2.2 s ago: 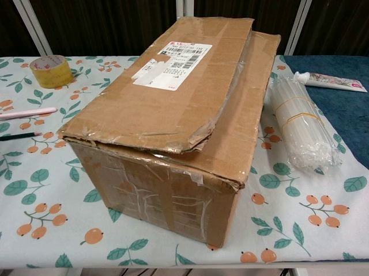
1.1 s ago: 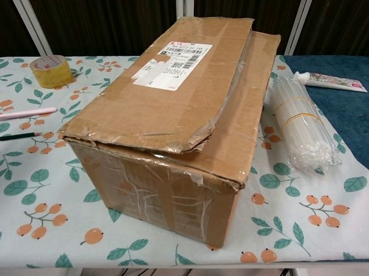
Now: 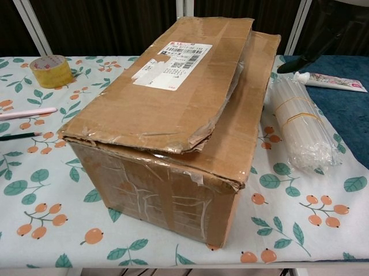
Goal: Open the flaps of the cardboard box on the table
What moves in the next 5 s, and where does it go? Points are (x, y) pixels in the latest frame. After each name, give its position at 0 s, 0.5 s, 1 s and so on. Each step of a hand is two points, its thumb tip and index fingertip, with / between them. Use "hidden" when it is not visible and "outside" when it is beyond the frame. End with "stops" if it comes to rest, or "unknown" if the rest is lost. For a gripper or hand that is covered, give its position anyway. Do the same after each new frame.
brown cardboard box: (175, 126) (175, 126) (171, 120) (158, 109) (159, 114) (175, 129) (175, 129) (175, 129) (175, 129) (181, 130) (187, 131)
right robot hand: (278, 70)/(283, 1) (244, 76)/(232, 1) (208, 43)/(191, 0) (168, 2)/(153, 0) outside outside (159, 21)/(137, 64) (149, 40)/(121, 79) (151, 44)/(128, 87) (153, 48)/(134, 91) (153, 52)/(137, 96)

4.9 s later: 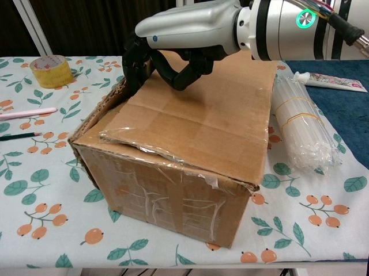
brown cardboard box: (182, 131) (195, 131) (197, 129) (204, 127) (224, 123) (213, 137) (213, 137) (213, 137) (214, 135) (220, 124) (221, 117)
right robot hand: (153, 52)/(133, 96) (155, 39)/(147, 82) (160, 14)/(152, 55) outside outside outside outside outside outside outside outside
left robot hand: outside outside outside outside outside outside (103, 57)/(115, 0) (188, 79)/(226, 2) (208, 68)/(249, 2) (221, 37)/(245, 0) outside

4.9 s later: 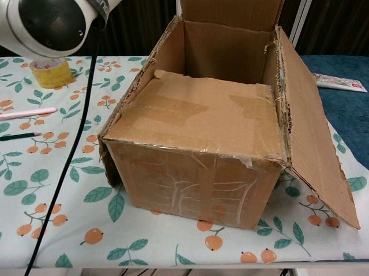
brown cardboard box: (221, 117) (221, 119) (221, 125) (221, 125) (221, 125) (221, 125) (221, 125) (221, 125) (221, 125) (216, 114) (212, 108)
right robot hand: outside outside outside outside outside (288, 13)/(235, 14) (249, 54)/(207, 55) (233, 69)/(191, 71) (240, 32)/(194, 35) outside outside

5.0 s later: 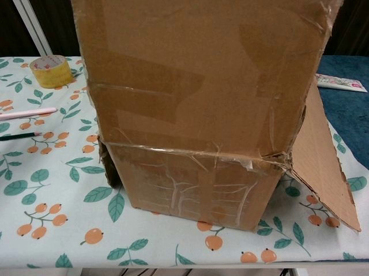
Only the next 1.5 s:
brown cardboard box: (212, 108) (199, 98) (212, 131) (217, 145)

